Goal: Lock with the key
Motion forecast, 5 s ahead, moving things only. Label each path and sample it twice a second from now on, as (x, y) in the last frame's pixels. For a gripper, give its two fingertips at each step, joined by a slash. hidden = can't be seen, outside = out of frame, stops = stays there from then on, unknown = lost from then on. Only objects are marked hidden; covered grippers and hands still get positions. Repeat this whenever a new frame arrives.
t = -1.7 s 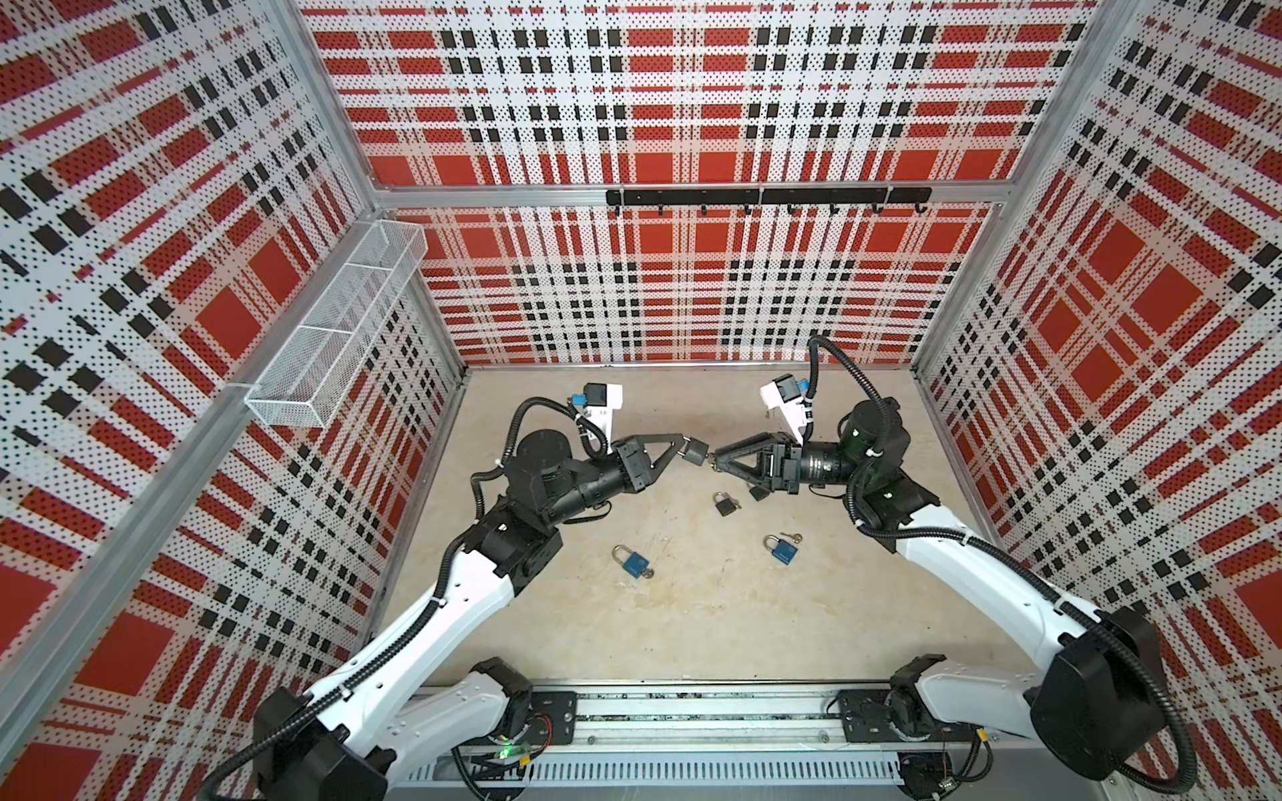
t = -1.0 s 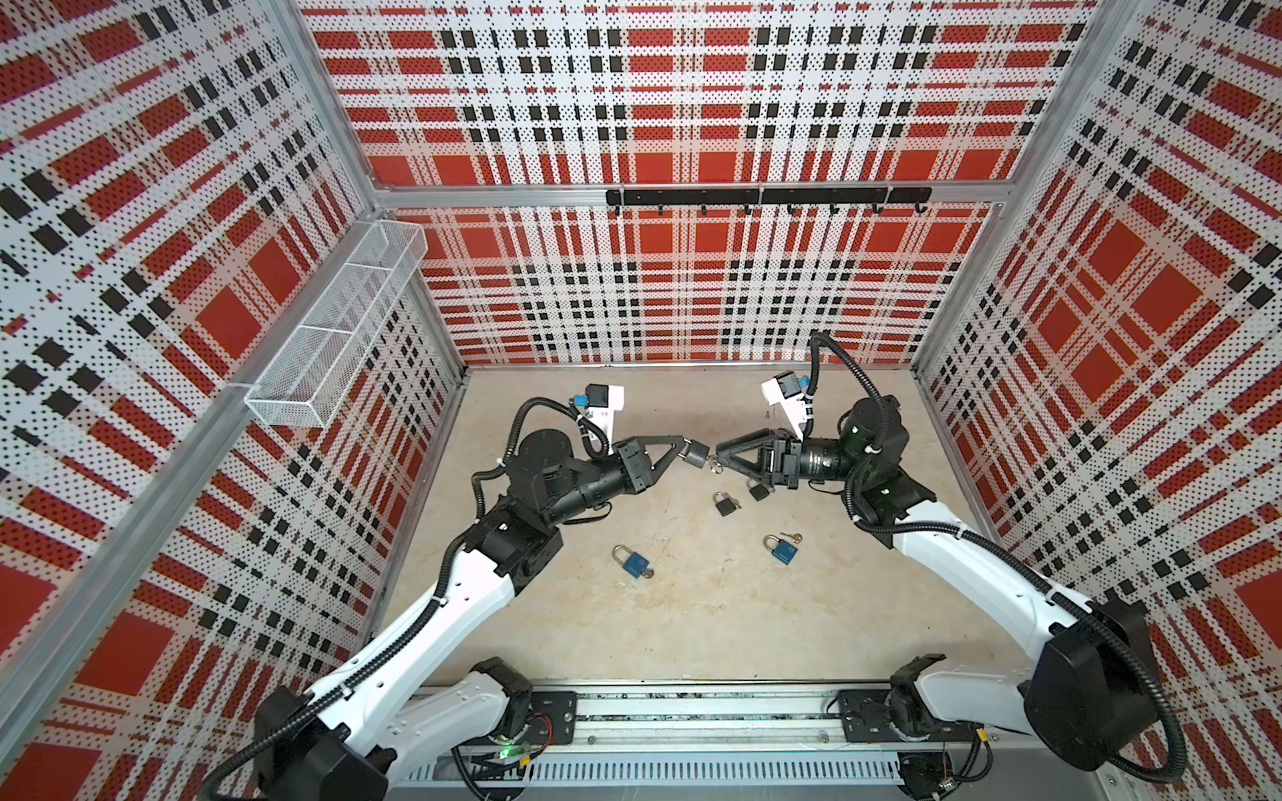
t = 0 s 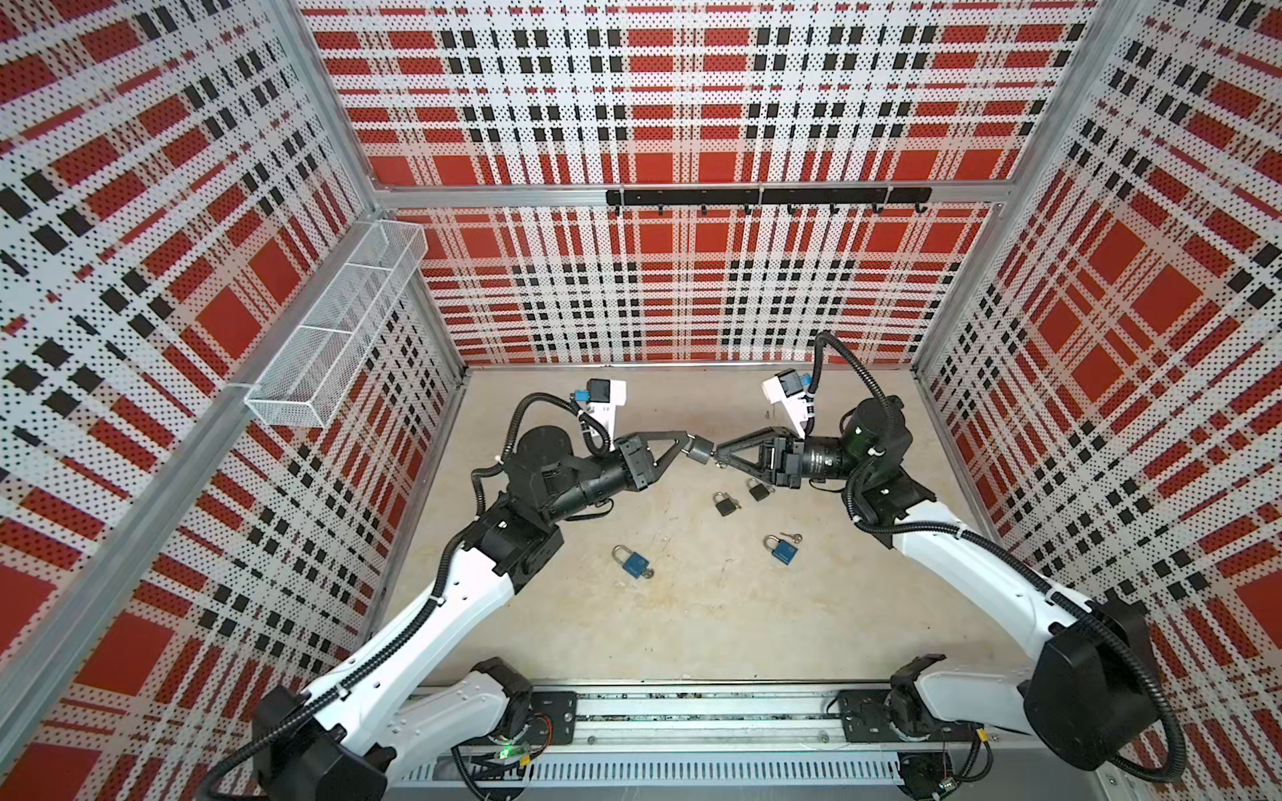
dark grey padlock: (697, 449) (698, 450) (694, 447) (660, 428) (674, 480) (701, 535) (728, 562) (741, 578) stops
small silver key: (717, 461) (717, 461) (715, 458) (712, 453) (731, 458) (758, 462) (764, 480) (767, 489) (769, 492) (769, 492) (764, 517)
robot's left gripper: (686, 437)/(686, 437) (686, 437)/(687, 437) (682, 434)/(682, 434) (644, 416)/(645, 416) (659, 464)/(660, 463) (699, 526)/(701, 526) (728, 554)/(729, 554) (744, 570)/(745, 570) (743, 563)/(744, 563) (728, 559)/(737, 561) (699, 528)/(711, 528)
robot's right gripper: (719, 456)/(717, 453) (715, 459)/(714, 457) (713, 457)/(713, 457) (720, 455)/(720, 454) (741, 461)/(741, 461) (767, 465)/(767, 465) (773, 487)/(773, 487) (774, 493)/(774, 493) (776, 497)/(776, 497) (776, 496)/(776, 496) (772, 516)/(772, 516)

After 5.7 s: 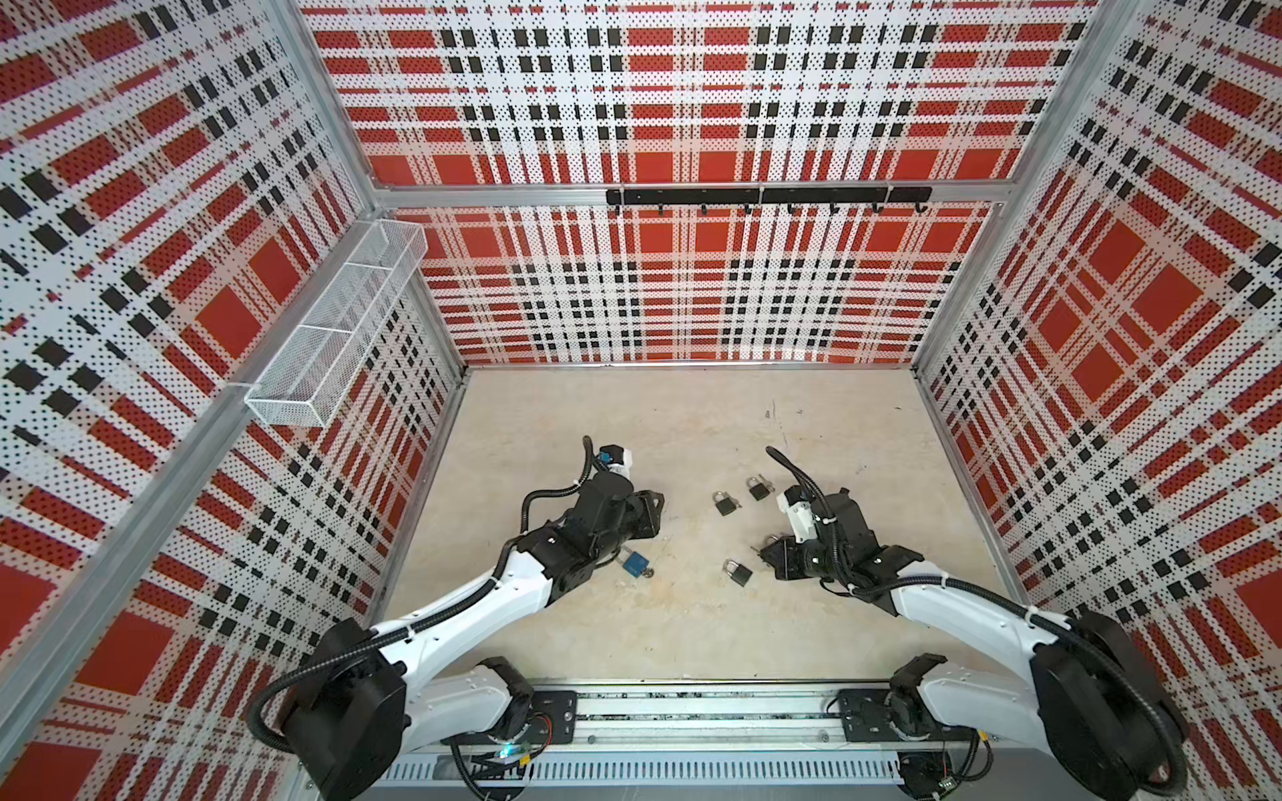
blue long-shackle padlock: (631, 561) (631, 561) (631, 561) (631, 561) (631, 561) (631, 561) (631, 561) (631, 561) (631, 561) (652, 537) (684, 515)
robot's left gripper: (644, 501)/(662, 499) (637, 505)/(654, 503) (632, 511)/(649, 508) (629, 512)/(647, 509) (581, 527)/(601, 520) (540, 531)/(559, 519) (537, 533)/(554, 520) (538, 533)/(555, 519) (540, 532)/(556, 519) (562, 522)/(577, 513) (622, 493)/(638, 489)
robot's right gripper: (761, 554)/(762, 554) (751, 557)/(751, 557) (746, 560)/(749, 560) (746, 555)/(753, 555) (686, 561)/(700, 551) (639, 565)/(654, 549) (629, 574)/(643, 556) (627, 575)/(641, 558) (628, 570)/(639, 556) (649, 548)/(661, 535) (684, 526)/(697, 514)

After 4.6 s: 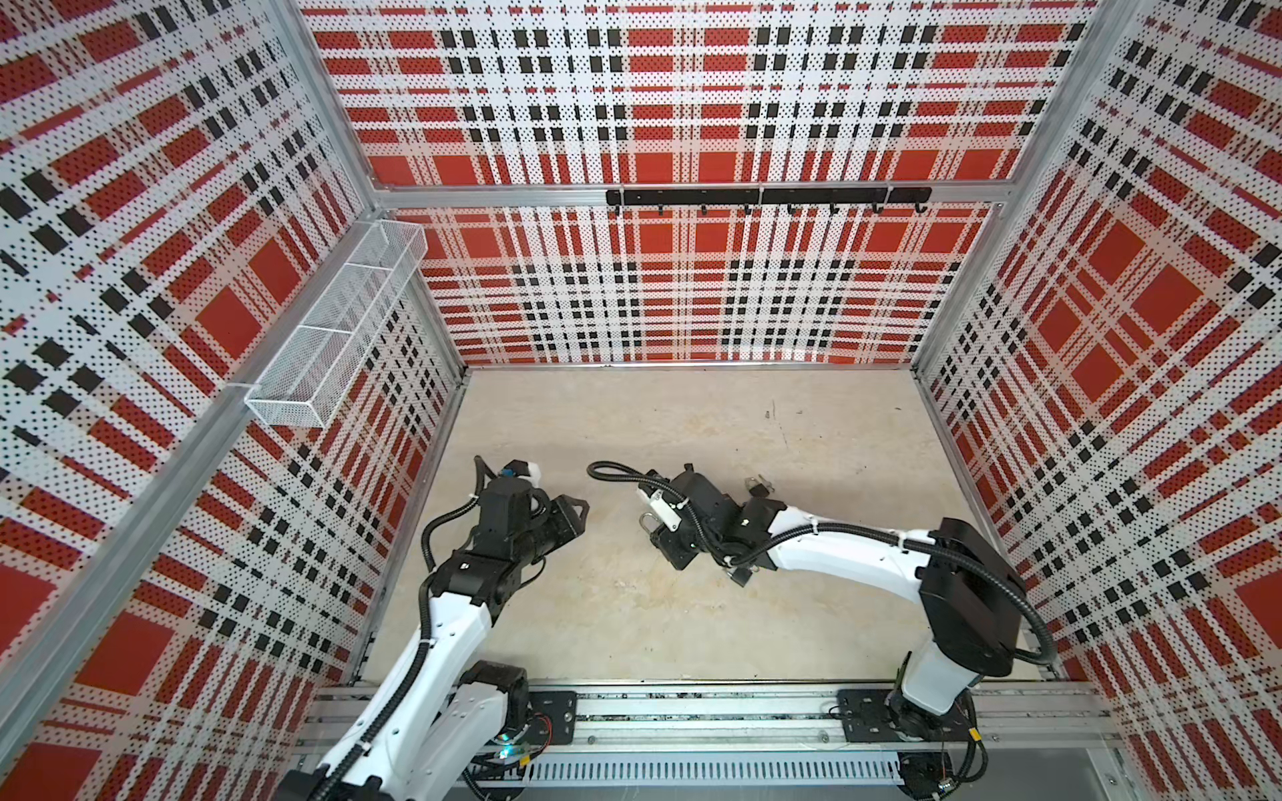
blue long-shackle padlock: (657, 531) (691, 511) (699, 511) (702, 511) (703, 511) (704, 510) (706, 509) (712, 498) (710, 457) (708, 427) (709, 427)
robot's left gripper: (573, 515)/(588, 506) (633, 491)/(648, 487) (663, 492)/(677, 490) (680, 496)/(693, 495) (686, 495)/(697, 494) (690, 494)/(697, 493) (696, 493)/(698, 492) (700, 486)/(701, 485) (690, 438)/(691, 437) (687, 412)/(688, 411) (690, 414)/(691, 413)
robot's right gripper: (654, 540)/(667, 527) (687, 524)/(701, 511) (695, 522)/(708, 510) (697, 521)/(710, 509) (697, 520)/(711, 508) (697, 519)/(711, 507) (697, 520)/(711, 508) (697, 513)/(718, 496) (742, 468)/(762, 457) (738, 464)/(752, 446) (725, 443)/(735, 425)

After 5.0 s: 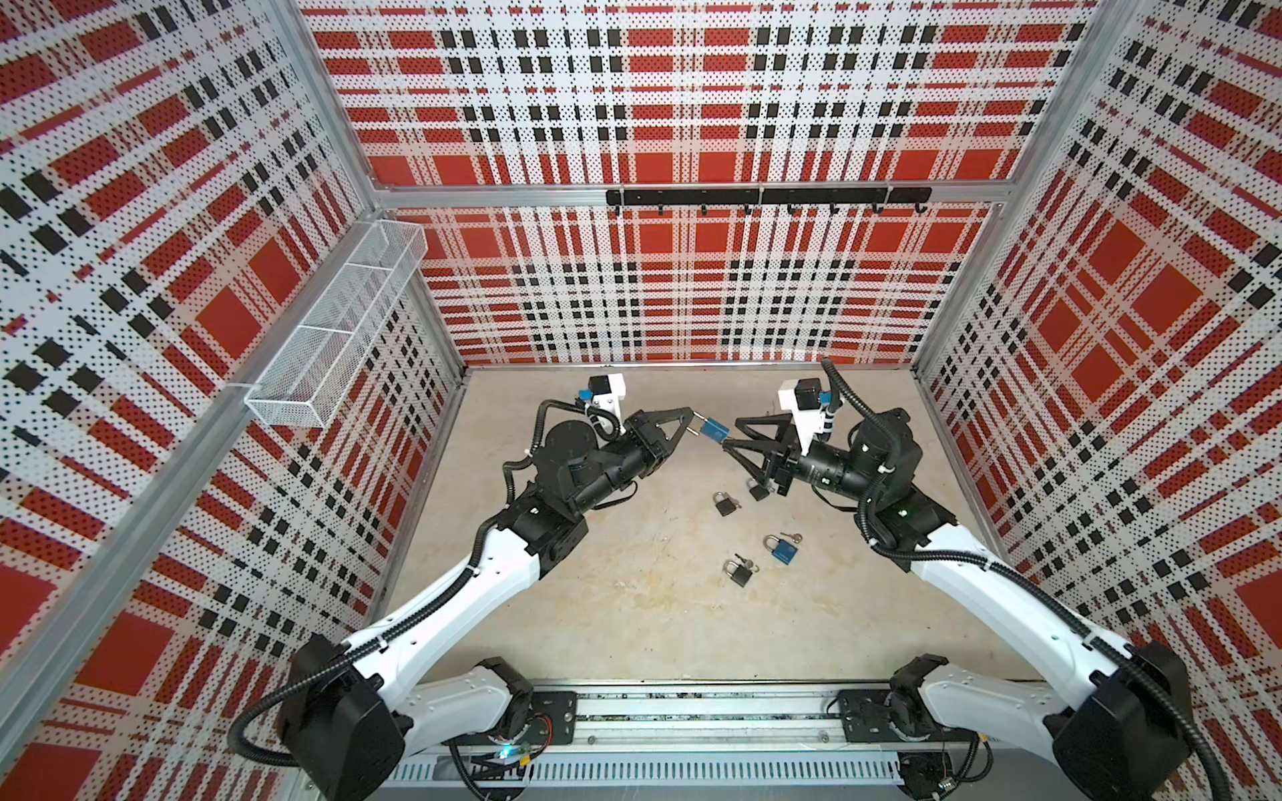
robot's left gripper: (690, 414)/(691, 413) (694, 411)/(694, 410) (696, 412)/(696, 411) (696, 412)/(697, 411) (678, 410)/(684, 400) (663, 429)/(672, 426) (674, 440)/(683, 440) (683, 431)/(690, 432) stops
robot's right gripper: (725, 443)/(735, 425) (715, 433)/(721, 422) (714, 431)/(718, 422) (714, 428)/(716, 424) (714, 425)/(716, 421) (714, 439)/(715, 437) stops

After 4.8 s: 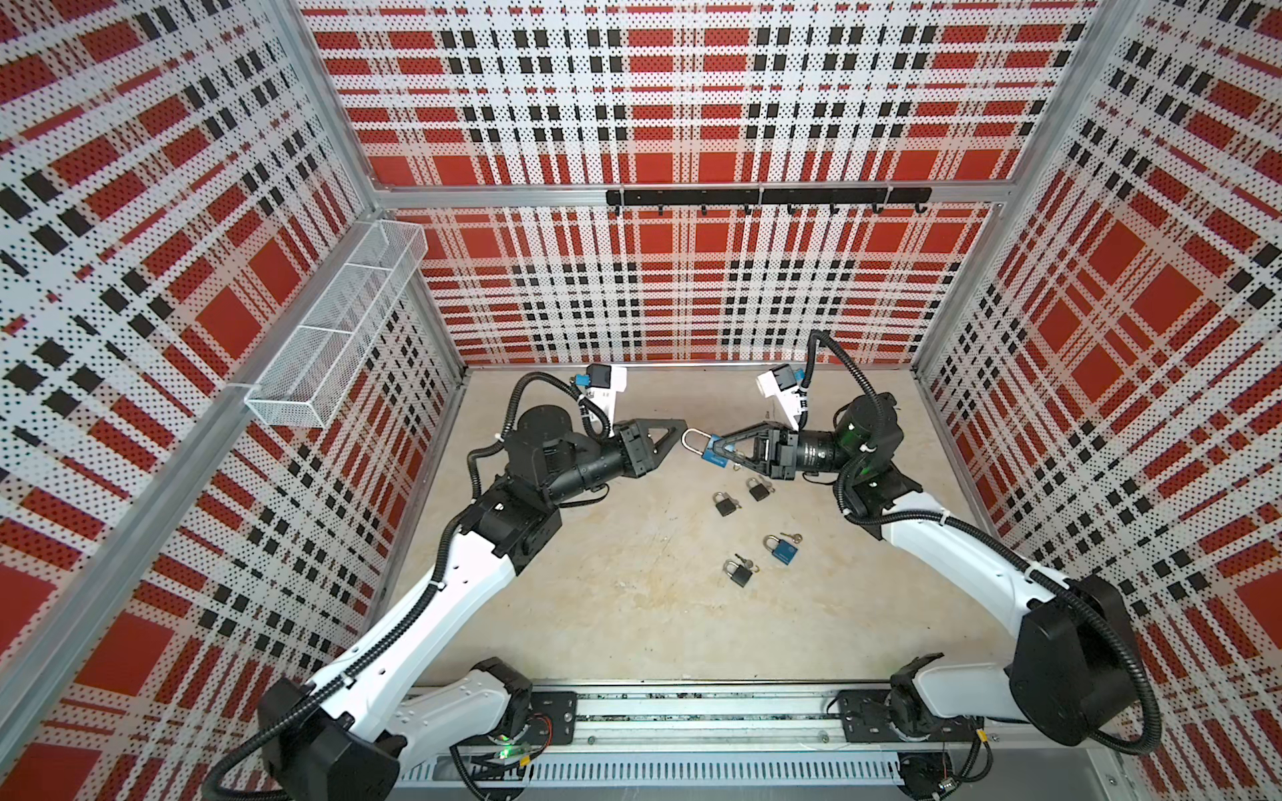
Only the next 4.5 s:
robot's left gripper: (678, 426)/(685, 425) (681, 428)/(689, 428) (686, 432)/(691, 431) (691, 434)/(693, 434) (692, 428)/(693, 428) (694, 432)/(694, 432) (697, 438)/(698, 438) stops

